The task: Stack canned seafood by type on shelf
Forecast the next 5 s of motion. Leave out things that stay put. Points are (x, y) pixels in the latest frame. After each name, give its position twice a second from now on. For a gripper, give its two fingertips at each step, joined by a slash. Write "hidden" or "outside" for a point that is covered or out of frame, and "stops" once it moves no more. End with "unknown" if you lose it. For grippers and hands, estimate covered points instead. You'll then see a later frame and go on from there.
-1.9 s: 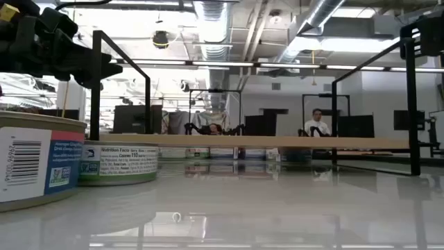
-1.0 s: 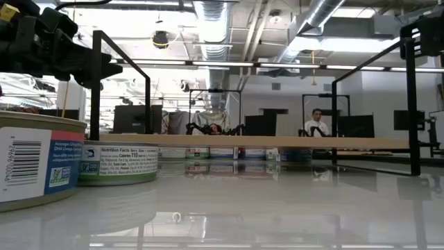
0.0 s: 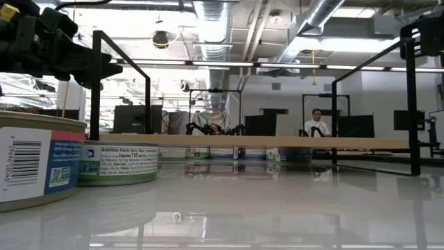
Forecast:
wooden shelf with black metal frame: (254, 133) (254, 133) (254, 133) (254, 133) (254, 133) (254, 133) (254, 133) (262, 133) (264, 133) (264, 133) (259, 133)
robot's left gripper: (121, 74)/(111, 65) (121, 74)/(111, 65) (122, 67)/(113, 52) (122, 73)/(114, 57) (120, 46)/(109, 31) (117, 39)/(105, 23) (115, 39)/(105, 23) stops
robot's right gripper: outside/(418, 27) outside/(418, 27) outside/(418, 27) outside/(418, 27) outside outside (386, 31)/(378, 55) outside/(384, 19) (422, 48)/(422, 68) (370, 87)/(378, 91) (343, 88)/(351, 89)

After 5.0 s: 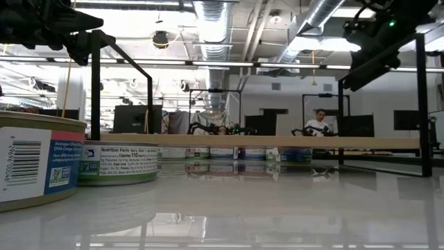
green and white seafood can: (280, 153) (280, 153) (280, 153) (280, 153) (280, 153) (280, 153) (290, 154) (300, 154) (308, 154) (308, 154) (312, 154)
robot's left gripper: (116, 40)/(107, 25) (116, 43)/(109, 29) (115, 38)/(110, 24) (122, 56)/(121, 46) stops
robot's right gripper: (343, 88)/(351, 89) (359, 74)/(367, 75) (313, 79)/(321, 82) (295, 107)/(304, 110) (294, 134)/(302, 135) (294, 145)/(300, 146) (298, 151)/(302, 151) (316, 153)/(318, 153) (311, 130)/(313, 130) (301, 141)/(306, 141) (309, 150)/(311, 150)

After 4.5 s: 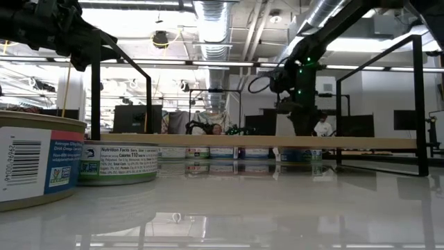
green and white seafood can: (308, 154) (312, 154) (316, 154) (314, 154) (312, 154) (315, 152) (321, 149) (323, 147) (320, 147) stops
robot's left gripper: (122, 55)/(119, 43) (122, 55)/(119, 44) (121, 59)/(118, 49) stops
robot's right gripper: (301, 141)/(306, 141) (309, 150)/(311, 150) (324, 150)/(326, 150) (318, 139)/(321, 139) (322, 144)/(328, 145) (321, 152)/(326, 153) (334, 156)/(334, 157) (339, 153)/(341, 153) (324, 117)/(333, 119) (300, 119)/(319, 119) (309, 135)/(327, 132)

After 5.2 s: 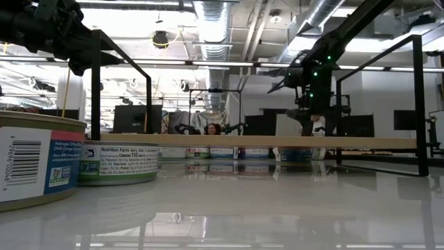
green and white seafood can: (317, 147) (307, 137) (297, 127) (297, 122) (299, 118) (298, 122) (296, 127) stops
robot's right gripper: (307, 139)/(326, 136) (309, 140)/(319, 138) (298, 129)/(304, 127) (270, 92)/(271, 91) (299, 103)/(297, 93) (305, 117)/(303, 102) (286, 78)/(291, 75) (284, 117)/(291, 118) (291, 129)/(300, 134) (296, 138)/(302, 141) (302, 147)/(306, 149)

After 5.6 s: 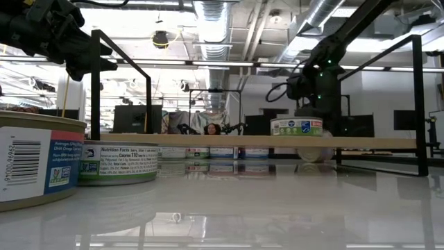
blue and pink gold-rimmed can: (314, 146) (312, 146) (312, 146) (309, 137) (290, 122) (230, 109) (200, 116) (195, 122) stops
robot's right gripper: (325, 150)/(326, 150) (319, 123)/(324, 123) (300, 121)/(317, 120) (312, 145)/(325, 141) (289, 127)/(292, 124) (221, 92)/(221, 83) (200, 115)/(202, 99) (212, 76)/(218, 66) (260, 73)/(271, 71) (254, 95)/(266, 97) (248, 103)/(261, 109)

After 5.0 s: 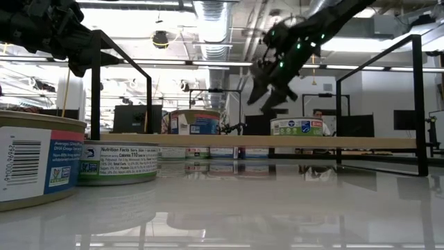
blue and white seafood can: (255, 152) (255, 152) (255, 152) (263, 151) (276, 149) (290, 147) (296, 146) stops
robot's left gripper: (120, 61)/(116, 48) (120, 62)/(116, 49) (119, 65)/(115, 52) (119, 65)/(115, 52) (119, 64)/(116, 51) (119, 64)/(115, 51) (120, 62)/(116, 49) (119, 65)/(115, 53) (118, 69)/(114, 57) stops
robot's right gripper: (248, 103)/(261, 109) (252, 127)/(267, 132) (264, 137)/(278, 140) (266, 139)/(273, 141) (274, 148)/(278, 149) (294, 142)/(295, 142) (285, 110)/(288, 108) (279, 123)/(277, 119) (289, 130)/(279, 124) (296, 138)/(282, 130) (304, 141)/(293, 136)

